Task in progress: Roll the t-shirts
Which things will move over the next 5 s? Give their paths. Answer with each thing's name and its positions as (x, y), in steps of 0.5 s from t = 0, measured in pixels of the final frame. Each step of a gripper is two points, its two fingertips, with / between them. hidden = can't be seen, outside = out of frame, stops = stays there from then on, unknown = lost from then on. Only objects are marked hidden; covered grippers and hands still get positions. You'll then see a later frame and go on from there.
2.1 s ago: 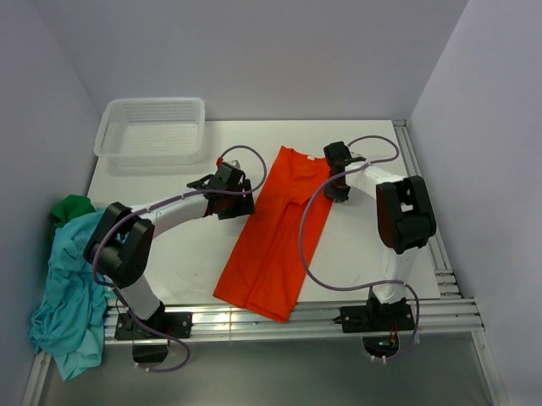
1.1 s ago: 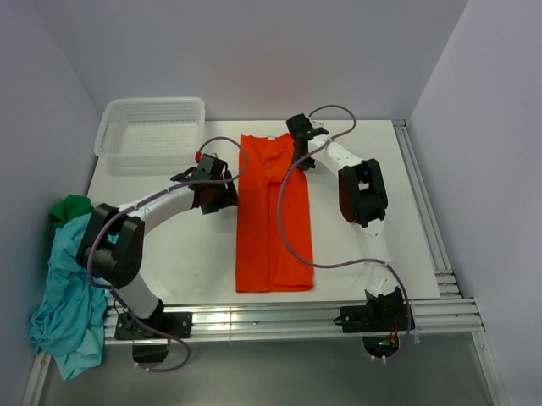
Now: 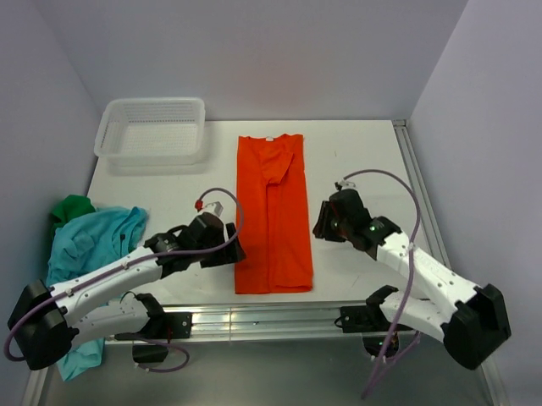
orange t-shirt: (272, 216) (272, 216) (272, 216) (273, 218) (273, 219) (272, 214) (272, 203) (272, 199) stops
robot's left gripper: (224, 259)/(244, 255) (225, 282)/(244, 277) (227, 288)/(242, 284) (234, 289)/(241, 287) (237, 290)/(237, 290) (239, 276)/(239, 276) (236, 254)/(236, 254) (234, 239)/(234, 239) (236, 229)/(236, 229) (235, 222)/(235, 222) (226, 221)/(243, 216)
robot's right gripper: (314, 230)/(323, 231) (304, 278)/(315, 279) (305, 285)/(310, 286) (309, 290)/(309, 290) (309, 289)/(309, 289) (306, 270)/(306, 270) (310, 254)/(310, 254) (310, 239)/(310, 239) (307, 231)/(307, 231) (305, 224)/(305, 224) (299, 215)/(313, 216)

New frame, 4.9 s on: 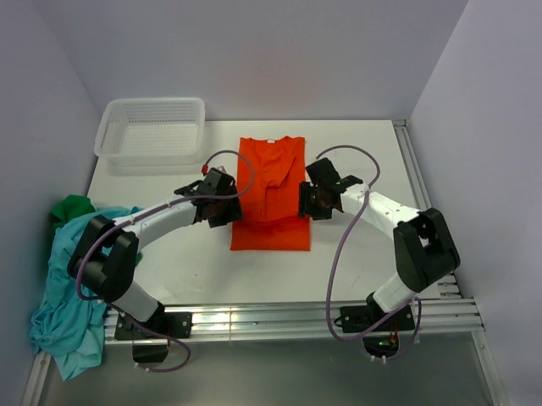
robot's left gripper: (227, 222)/(243, 217) (221, 220)/(236, 215) (221, 249)/(235, 245) (224, 248)/(236, 244) (230, 246)/(235, 245) (234, 246)/(234, 246) (221, 243)/(238, 238) (214, 249)/(234, 244) (221, 250)/(234, 249) (224, 250)/(236, 249) (231, 247)/(238, 246)
robot's right gripper: (299, 216)/(313, 218) (306, 219)/(319, 221) (305, 246)/(317, 247) (302, 247)/(312, 248) (305, 248)/(305, 248) (305, 248)/(305, 248) (302, 241)/(312, 242) (301, 248)/(313, 249) (305, 251)/(314, 252) (304, 249)/(311, 250) (302, 247)/(306, 248)

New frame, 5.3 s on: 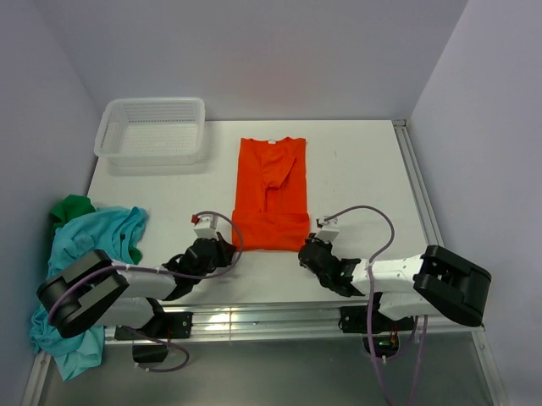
robot's left gripper: (235, 247)/(235, 247) (231, 247)/(231, 247) (233, 242)/(233, 242) (230, 230)/(230, 230) (232, 213)/(232, 213) (231, 202)/(231, 202) (231, 196)/(231, 196) (228, 193)/(239, 189) (237, 186)/(242, 184) (251, 201)/(254, 200) (245, 191)/(248, 190)
robot's right gripper: (303, 247)/(303, 247) (305, 252)/(305, 252) (303, 244)/(303, 244) (307, 231)/(307, 231) (305, 216)/(305, 216) (305, 203)/(305, 203) (304, 193)/(304, 193) (302, 191)/(310, 192) (293, 187)/(293, 187) (279, 201)/(279, 201) (280, 191)/(280, 191)

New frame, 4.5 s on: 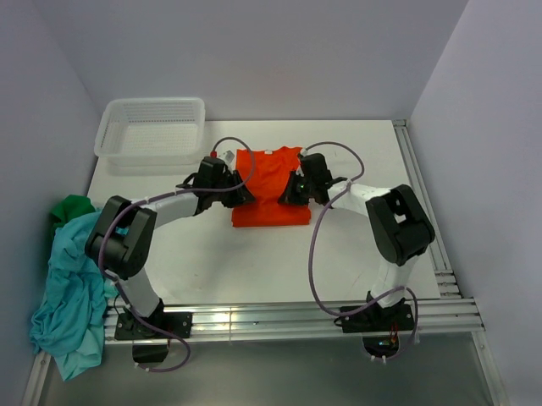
orange t-shirt: (270, 188) (270, 186) (270, 184) (270, 184) (270, 184) (270, 184) (270, 185) (269, 185) (269, 187) (269, 197) (270, 207)
robot's left gripper: (251, 201)/(255, 199) (245, 192)/(248, 191) (239, 187)/(245, 185) (223, 205)/(236, 202) (221, 209)/(235, 207) (224, 212)/(237, 210) (227, 219)/(237, 217) (232, 216)/(239, 215) (236, 218)/(236, 218) (235, 234)/(235, 234) (231, 248)/(231, 248)
robot's right gripper: (279, 201)/(279, 201) (280, 192)/(280, 192) (289, 193)/(291, 194) (296, 201)/(308, 204) (303, 210)/(315, 213) (306, 211)/(306, 211) (305, 211)/(305, 211) (304, 211)/(304, 211) (301, 216)/(301, 216) (301, 235)/(301, 235) (310, 249)/(310, 249)

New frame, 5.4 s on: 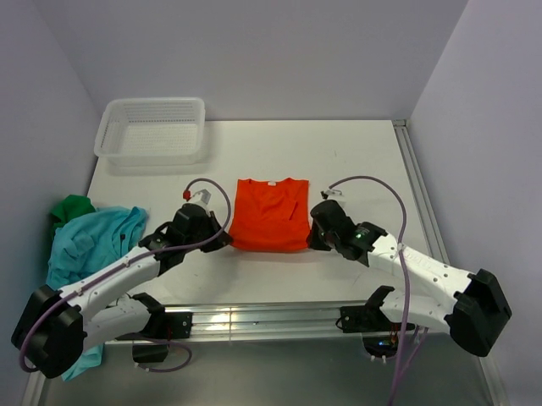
orange t-shirt: (271, 216) (272, 207) (274, 199) (274, 198) (272, 209) (269, 212) (269, 212) (269, 212) (267, 216) (259, 227) (253, 233)
robot's left gripper: (231, 239)/(231, 239) (228, 225)/(228, 225) (233, 213)/(233, 213) (231, 227)/(231, 227) (224, 227)/(225, 227) (210, 212)/(220, 207) (205, 233)/(220, 223) (196, 235)/(209, 220) (193, 236)/(204, 222) (195, 243)/(207, 225) (196, 243)/(207, 228)
robot's right gripper: (309, 240)/(309, 240) (310, 223)/(310, 223) (311, 216)/(311, 216) (311, 228)/(311, 228) (293, 252)/(299, 252) (280, 249)/(299, 241) (258, 252)/(271, 237) (254, 251)/(263, 235) (257, 242)/(257, 242) (228, 255)/(228, 255) (225, 258)/(225, 258)

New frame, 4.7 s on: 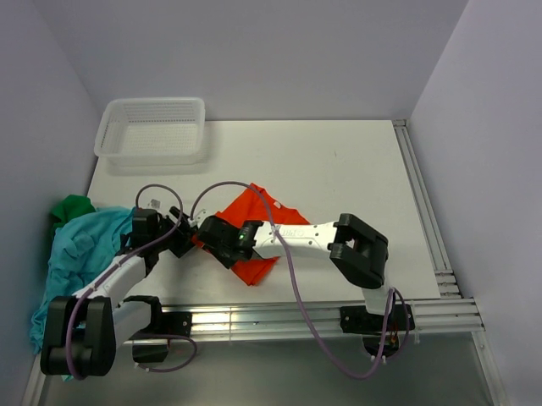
orange t-shirt: (253, 233) (252, 233) (252, 232) (252, 231) (254, 229) (254, 229) (254, 229) (255, 230) (256, 227) (258, 224) (259, 221)
robot's left gripper: (196, 241)/(207, 226) (194, 241)/(207, 223) (195, 244)/(207, 226) (205, 222)/(205, 222) (206, 218)/(206, 218) (207, 219)/(207, 219) (208, 217)/(208, 217) (209, 219)/(209, 219) (199, 216)/(211, 203) (198, 215)/(210, 205) (208, 229)/(220, 222)
robot's right gripper: (225, 258)/(225, 258) (227, 258)/(227, 258) (228, 254)/(228, 254) (224, 254)/(227, 252) (221, 255)/(234, 243) (212, 249)/(225, 237) (218, 247)/(227, 239) (222, 251)/(222, 251) (225, 244)/(225, 244) (228, 240)/(228, 240) (234, 235)/(234, 235)

